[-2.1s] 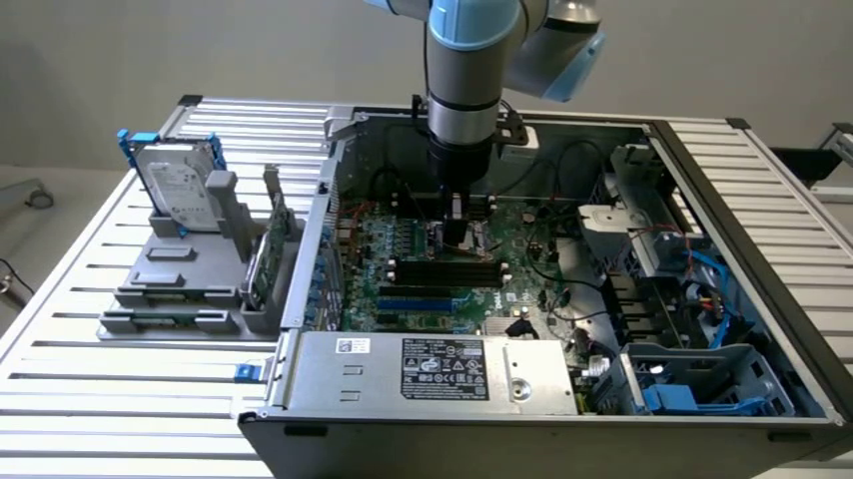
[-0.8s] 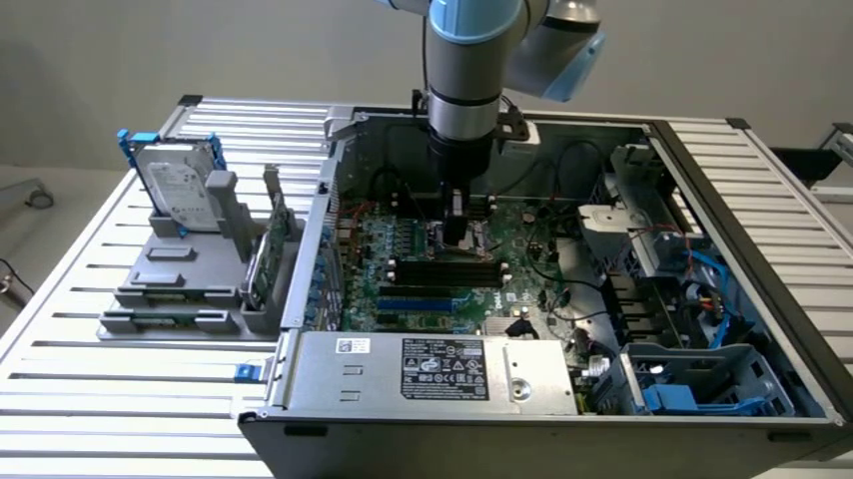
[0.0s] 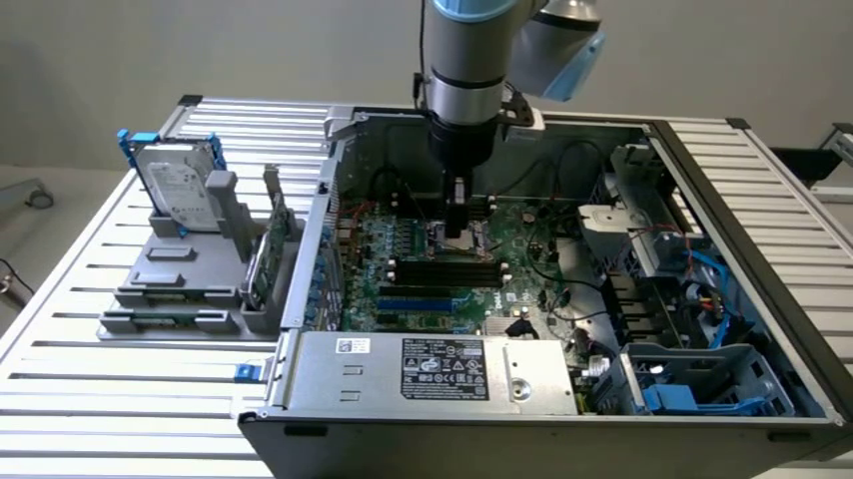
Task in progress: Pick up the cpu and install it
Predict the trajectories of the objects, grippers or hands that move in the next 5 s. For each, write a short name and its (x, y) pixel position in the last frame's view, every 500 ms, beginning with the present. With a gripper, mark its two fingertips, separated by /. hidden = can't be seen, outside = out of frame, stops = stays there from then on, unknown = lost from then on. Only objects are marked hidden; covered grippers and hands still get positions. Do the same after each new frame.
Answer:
gripper: (453, 235)/(452, 207) (454, 231)/(453, 208) (460, 224)/(459, 213) (471, 215)/(471, 214) (487, 211)/(487, 211) (505, 208)/(505, 207) (519, 208)/(519, 207) (536, 208)/(536, 208) (542, 210)/(542, 210) (541, 215)/(541, 214) (540, 219)/(540, 219)

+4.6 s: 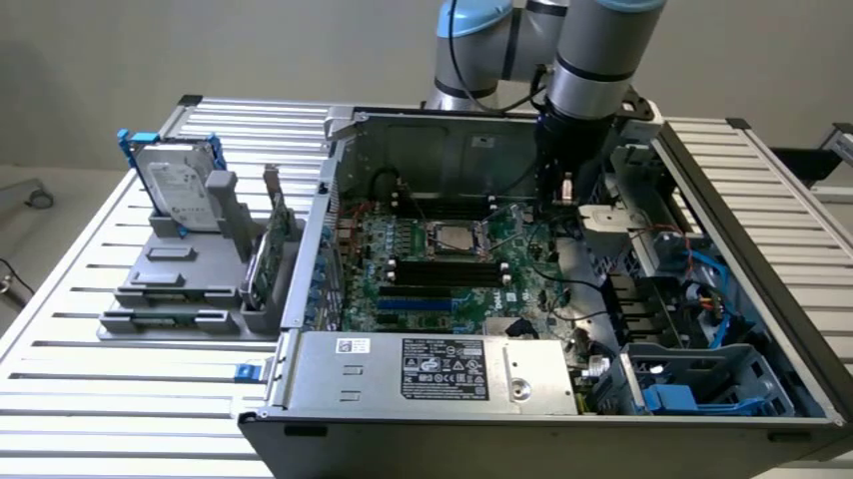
metal CPU socket retention frame: (501, 228) (501, 228) (501, 228) (499, 226) (497, 224) (488, 222) (477, 223) (463, 231) (457, 235) stops
gripper: (541, 216)/(541, 215) (539, 220)/(539, 220) (536, 219)/(536, 219) (528, 217)/(528, 217) (521, 216)/(520, 216) (513, 213)/(513, 213) (499, 212)/(499, 212) (480, 211)/(480, 211) (466, 212)/(466, 211) (451, 214)/(451, 213) (438, 217)/(438, 217)

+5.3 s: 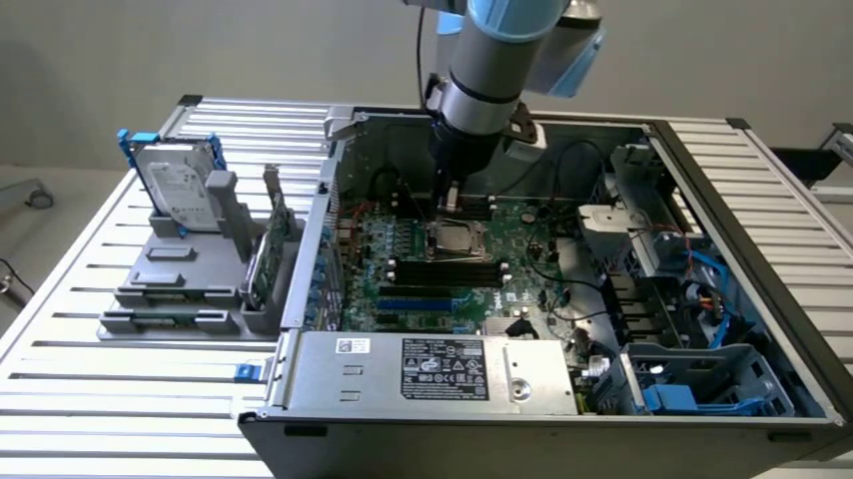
gripper: (435, 218)/(435, 217) (432, 221)/(432, 220) (431, 224)/(431, 224) (430, 228)/(430, 228) stops

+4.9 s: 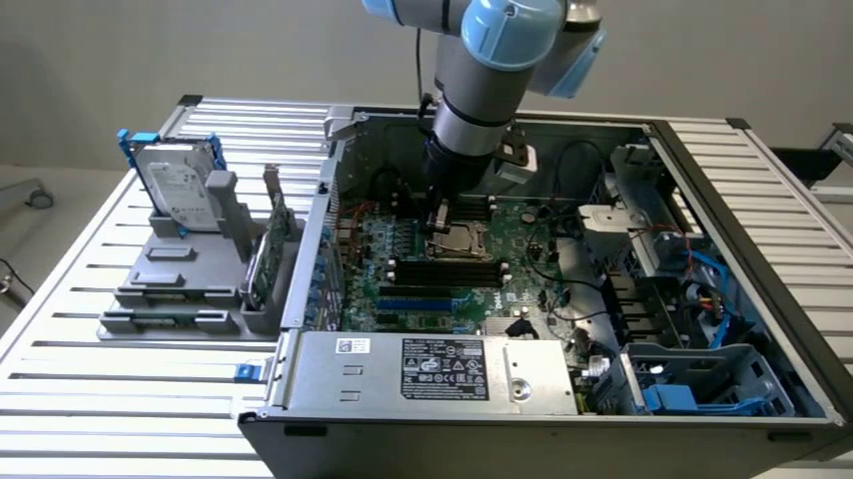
gripper: (427, 231)/(427, 231) (428, 233)/(428, 232) (427, 235)/(427, 235) (428, 234)/(428, 234) (426, 233)/(426, 232) (420, 232)/(420, 232) (412, 229)/(412, 229) (405, 224)/(405, 223) (400, 214)/(400, 214) stops

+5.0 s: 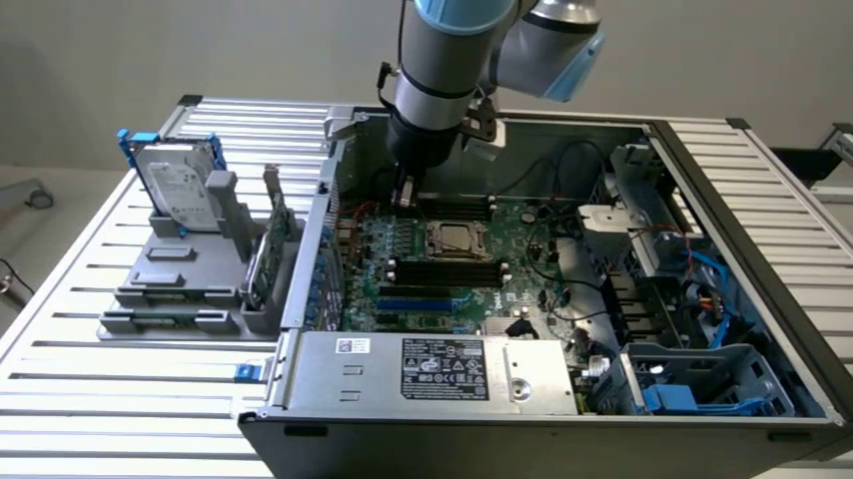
gripper: (399, 211)/(399, 210) (399, 211)/(399, 210) (399, 211)/(399, 210) (391, 210)/(391, 209) (380, 204)/(380, 204) (381, 203)/(381, 203) (383, 202)/(383, 202) (386, 201)/(386, 201) (389, 200)/(389, 200) stops

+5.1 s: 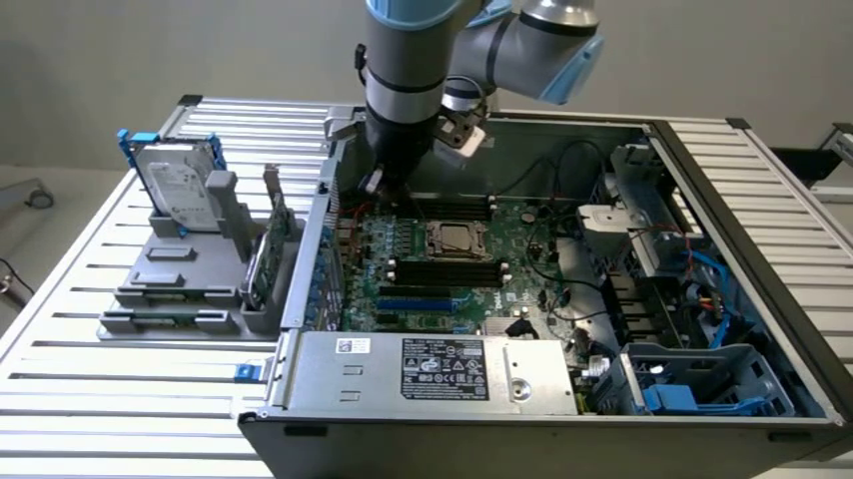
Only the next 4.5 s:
gripper: (395, 198)/(395, 198) (398, 196)/(398, 195) (399, 193)/(399, 193) (399, 191)/(399, 191) (399, 190)/(399, 190) (402, 189)/(402, 189) (405, 188)/(405, 188) (407, 188)/(408, 188) (411, 188)/(411, 188) (416, 188)/(416, 187)

